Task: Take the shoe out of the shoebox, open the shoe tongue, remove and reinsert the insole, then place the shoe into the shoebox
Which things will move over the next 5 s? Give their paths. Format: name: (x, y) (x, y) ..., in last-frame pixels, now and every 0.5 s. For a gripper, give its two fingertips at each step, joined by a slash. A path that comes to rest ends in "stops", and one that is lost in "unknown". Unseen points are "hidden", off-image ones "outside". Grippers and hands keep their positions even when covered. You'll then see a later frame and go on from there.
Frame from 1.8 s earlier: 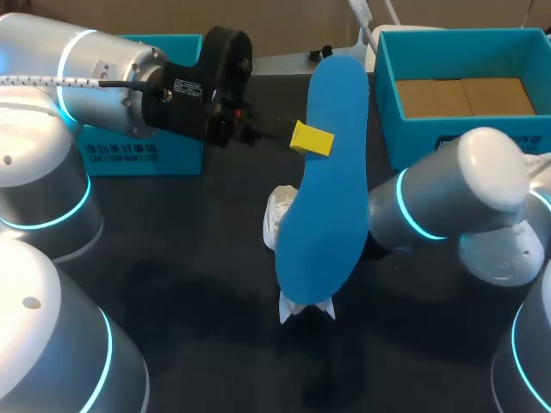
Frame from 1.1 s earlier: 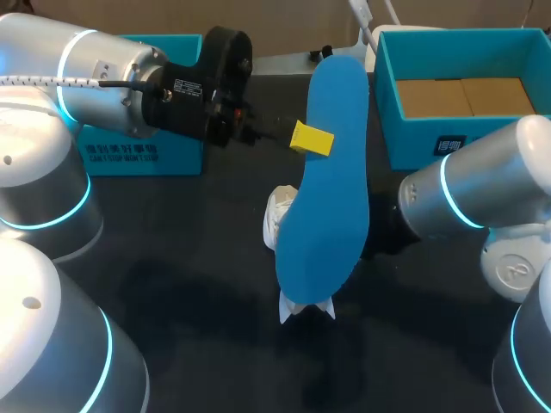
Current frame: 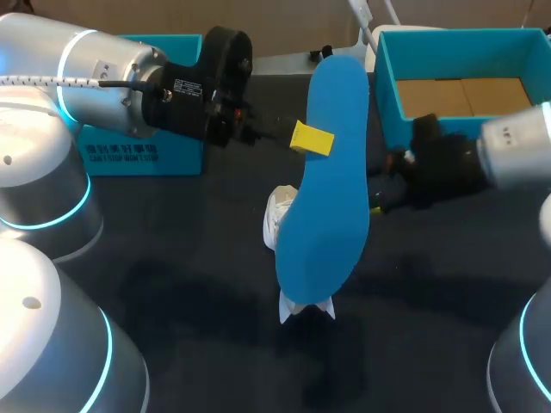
blue and black insole: (326, 184) (326, 184) (325, 183) (323, 181) (319, 177) (304, 161) (294, 155) (290, 165) (286, 176) (294, 182) (309, 191)
robot's left gripper: (332, 146)/(332, 145) (332, 146)/(332, 145) (332, 146)/(332, 145) (332, 146)/(332, 145) (320, 156)/(320, 157) (296, 155)/(295, 157) (292, 149)/(291, 152) (290, 166)/(289, 168) (280, 180)/(279, 182) (286, 192)/(286, 193) (305, 203)/(305, 205)
robot's right gripper: (332, 187)/(356, 207) (382, 164)/(388, 196) (409, 161)/(403, 195) (409, 155)/(400, 188) (409, 155)/(401, 188) (410, 154)/(401, 188) (409, 154)/(401, 188) (409, 154)/(400, 188) (409, 154)/(401, 188) (409, 154)/(400, 188) (390, 158)/(384, 192)

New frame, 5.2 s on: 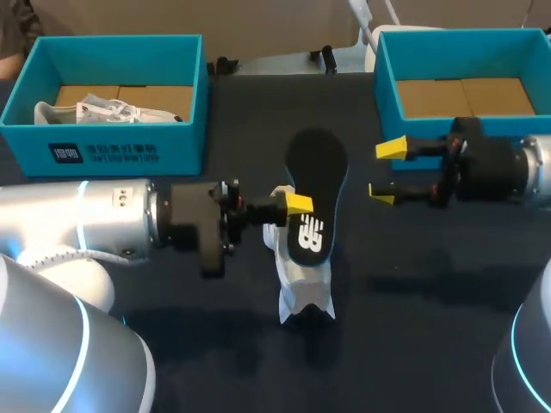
blue and black insole: (315, 194) (330, 199) (342, 195) (345, 188) (350, 190) (352, 196) (351, 198) (351, 200) (349, 203) (348, 206) (346, 208)
robot's left gripper: (312, 207)/(311, 209) (328, 213)/(327, 214) (341, 211)/(340, 212) (347, 213)/(346, 216) (341, 198)/(331, 224) (322, 189)/(307, 222) (308, 173)/(285, 209) (308, 163)/(275, 198) (314, 161)/(276, 195) (321, 155)/(272, 184) (328, 147)/(274, 175)
robot's right gripper: (377, 156)/(371, 190) (359, 158)/(354, 186) (350, 170)/(349, 181) (350, 177)/(349, 179) (354, 179)/(354, 181) (357, 186)/(356, 187) (356, 186)/(356, 188) (355, 189)/(355, 191) (354, 191)/(353, 193) (353, 193)/(352, 195) (350, 196)/(350, 197)

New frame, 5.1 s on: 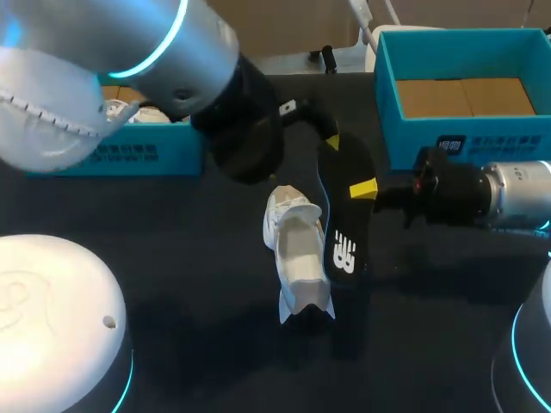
robot's left gripper: (333, 144)/(277, 170) (341, 148)/(281, 169) (358, 145)/(297, 167) (369, 145)/(308, 159) (375, 139)/(314, 150) (384, 137)/(324, 148) (380, 128)/(320, 145) (354, 130)/(297, 153) (339, 132)/(287, 163) (334, 141)/(288, 174) (325, 142)/(288, 179)

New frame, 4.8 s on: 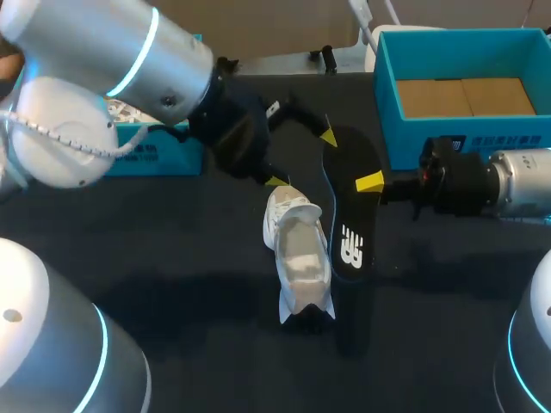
blue and black insole: (352, 202) (352, 201) (350, 201) (338, 203) (328, 204) (324, 205) (322, 208) (322, 210) (319, 214) (313, 222) (305, 230)
robot's left gripper: (332, 144)/(290, 179) (319, 144)/(289, 183) (316, 148)/(298, 187) (319, 151)/(312, 188) (324, 160)/(323, 184) (331, 169)/(330, 183) (333, 173)/(332, 180) (334, 178)/(334, 180) (332, 180)/(331, 183) (324, 189)/(324, 192) (315, 200)/(315, 203)
robot's right gripper: (356, 189)/(356, 191) (359, 187)/(358, 189) (355, 188)/(355, 190) (341, 190)/(341, 191) (330, 188)/(330, 189) (327, 190)/(326, 192) (326, 192)/(326, 194) (326, 193)/(326, 195) (334, 191)/(334, 206) (374, 187)/(372, 224) (410, 199)/(408, 231)

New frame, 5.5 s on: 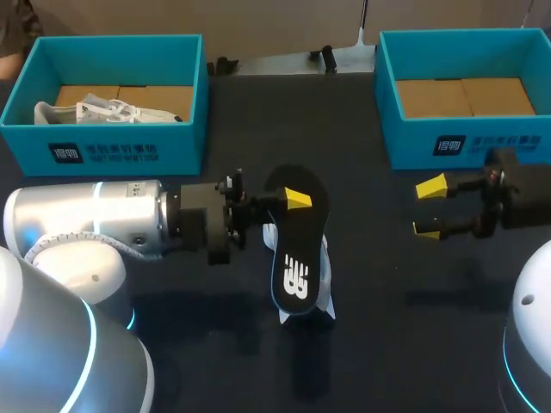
blue and black insole: (297, 237) (297, 237) (296, 237) (294, 235) (279, 224) (265, 216) (261, 221) (262, 233) (263, 245) stops
robot's left gripper: (310, 204)/(310, 207) (310, 204)/(310, 207) (310, 204)/(310, 207) (308, 204)/(308, 207) (296, 202)/(296, 206) (284, 212)/(284, 216) (274, 222)/(274, 225) (279, 244)/(279, 248) (285, 254)/(285, 257) stops
robot's right gripper: (417, 197)/(414, 228) (418, 202)/(416, 228) (426, 210)/(422, 212) (424, 212)/(418, 193) (412, 232)/(402, 194) (406, 240)/(397, 200) (397, 250)/(389, 207) (385, 262)/(376, 217) (378, 266)/(368, 222) (376, 267)/(367, 225) (374, 269)/(365, 226)

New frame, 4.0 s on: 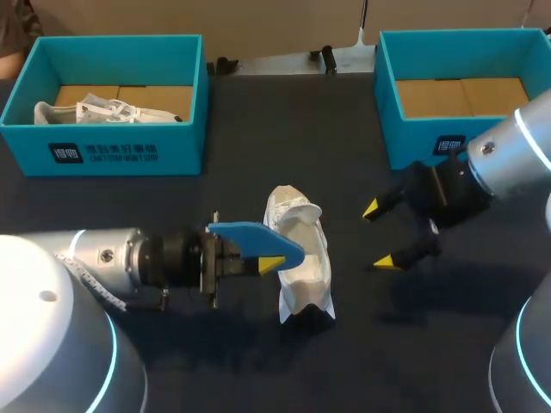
blue and black insole: (263, 245) (264, 245) (266, 244) (267, 244) (268, 242) (274, 238) (281, 240) (287, 240) (290, 239) (293, 243) (298, 248)
robot's left gripper: (285, 254)/(285, 257) (289, 252)/(289, 255) (288, 252)/(289, 255) (288, 252)/(289, 255) (289, 252)/(289, 255) (296, 243)/(296, 246) (303, 246)/(303, 249) (304, 244)/(304, 248) (306, 243)/(306, 246) (309, 246)/(309, 249) (314, 250)/(314, 253)
robot's right gripper: (378, 266)/(368, 222) (376, 267)/(367, 225) (374, 269)/(365, 226) (362, 269)/(353, 227) (361, 271)/(350, 228) (349, 280)/(337, 234) (337, 283)/(326, 237) (329, 281)/(318, 236) (329, 280)/(320, 234) (338, 282)/(330, 237) (339, 282)/(331, 237)

